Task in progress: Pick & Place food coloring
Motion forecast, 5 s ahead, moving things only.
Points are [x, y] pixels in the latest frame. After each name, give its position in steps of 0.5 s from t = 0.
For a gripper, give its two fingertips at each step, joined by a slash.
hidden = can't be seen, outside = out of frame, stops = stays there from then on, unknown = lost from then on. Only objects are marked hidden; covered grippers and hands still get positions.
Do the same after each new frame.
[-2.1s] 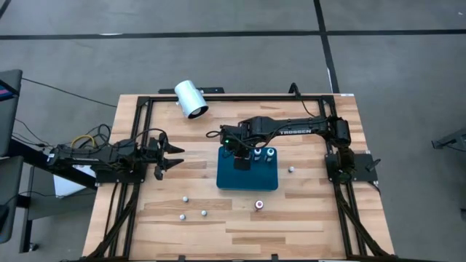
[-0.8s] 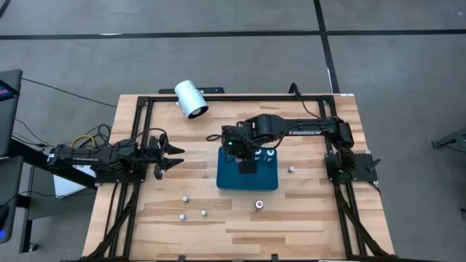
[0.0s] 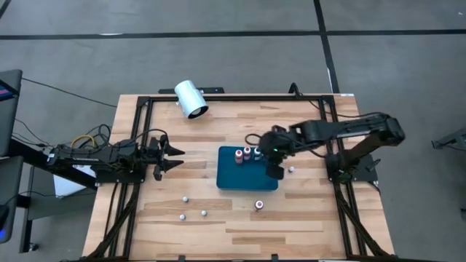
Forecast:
robot's right gripper: [264, 157]/[264, 157] [280, 167]/[280, 166] [291, 174]/[291, 174] [297, 169]/[298, 168] [290, 178]/[290, 178] [278, 191]/[278, 189] [272, 204]/[270, 196] [266, 204]/[262, 193] [260, 212]/[256, 201] [261, 210]/[258, 200] [259, 206]/[258, 200]

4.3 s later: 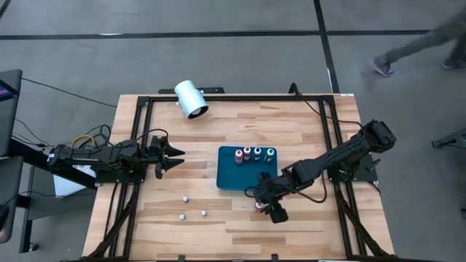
pink food coloring bottle: [258, 206] [258, 206] [258, 205] [258, 205] [257, 206] [257, 206] [256, 207] [249, 210] [242, 212] stops
robot's right gripper: [260, 211]/[257, 200] [260, 207]/[257, 200] [260, 205]/[259, 200] [259, 204]/[258, 201] [258, 204]/[257, 201] [258, 204]/[257, 202] [257, 204]/[257, 203] [257, 200]/[257, 200] [254, 193]/[254, 193] [253, 200]/[251, 196] [239, 210]/[235, 203]

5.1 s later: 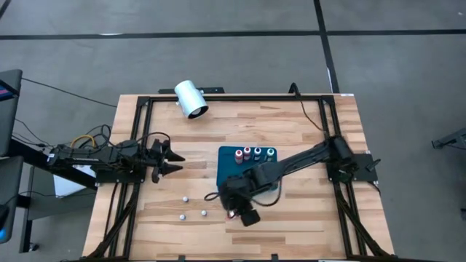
pink food coloring bottle: [240, 210] [240, 210] [240, 210] [240, 210] [240, 210] [240, 210] [241, 210] [243, 212] [247, 214] [249, 212] [250, 210]
robot's right gripper: [236, 212]/[233, 205] [232, 218]/[229, 211] [231, 218]/[228, 211] [232, 218]/[229, 212] [233, 217]/[230, 210] [231, 217]/[229, 211] [228, 216]/[227, 214] [230, 216]/[229, 214] [234, 217]/[233, 214] stops

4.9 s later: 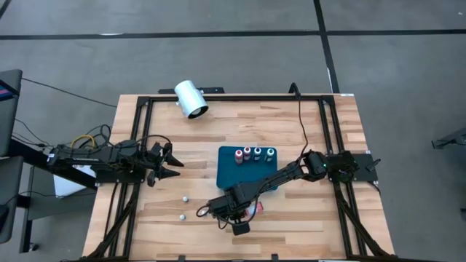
robot's right gripper: [235, 215]/[235, 215] [234, 215]/[234, 215] [234, 216]/[234, 216] [240, 214]/[239, 209] [244, 214]/[243, 206] [243, 213]/[241, 205] [243, 213]/[240, 206] [243, 214]/[240, 206] [243, 215]/[240, 206] [247, 215]/[245, 206] [246, 213]/[245, 207]

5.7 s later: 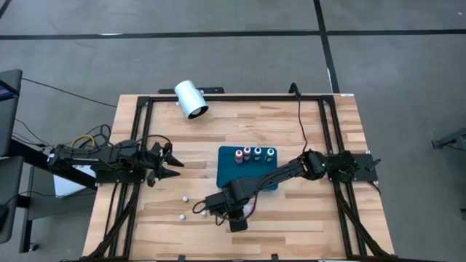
pink food coloring bottle: [243, 210] [237, 200] [233, 187] [237, 167] [240, 162] [249, 152] [257, 147] [257, 148] [252, 154] [251, 160] [249, 166]
robot's left gripper: [184, 166]/[180, 174] [184, 166]/[181, 173] [184, 165]/[181, 172] [185, 164]/[182, 170] [185, 160]/[183, 167] [185, 159]/[183, 165] [185, 148]/[184, 153] [181, 140]/[179, 147] [204, 134]/[205, 142] [235, 143]/[235, 152] [243, 147]/[242, 157]
robot's right gripper: [234, 213]/[233, 208] [222, 210]/[221, 204] [220, 192]/[219, 186] [224, 169]/[223, 163] [230, 168]/[229, 162] [237, 160]/[236, 154] [252, 149]/[252, 143] [252, 146]/[252, 140] [249, 152]/[247, 146] [250, 158]/[249, 153] [246, 167]/[244, 161]

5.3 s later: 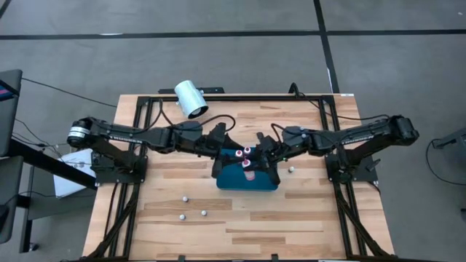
pink food coloring bottle: [248, 170] [247, 168] [245, 166] [245, 164] [245, 164] [243, 170] [247, 167] [243, 168] [237, 164] [232, 162] [232, 162]
robot's left gripper: [245, 149]/[245, 159] [245, 150]/[244, 160] [244, 149]/[244, 159] [244, 149]/[244, 156] [245, 151]/[245, 154] [248, 157]/[248, 158] [249, 155]/[249, 156] [247, 158]/[247, 159] [240, 156]/[241, 157] [237, 151]/[238, 152] [233, 152]/[233, 152]
robot's right gripper: [243, 168]/[242, 163] [242, 166]/[241, 160] [240, 164]/[239, 158] [240, 163]/[239, 157] [240, 162]/[239, 157] [241, 166]/[240, 161] [241, 166]/[239, 158] [243, 168]/[241, 160] [253, 160]/[252, 153] [263, 156]/[262, 150] [264, 157]/[264, 151]

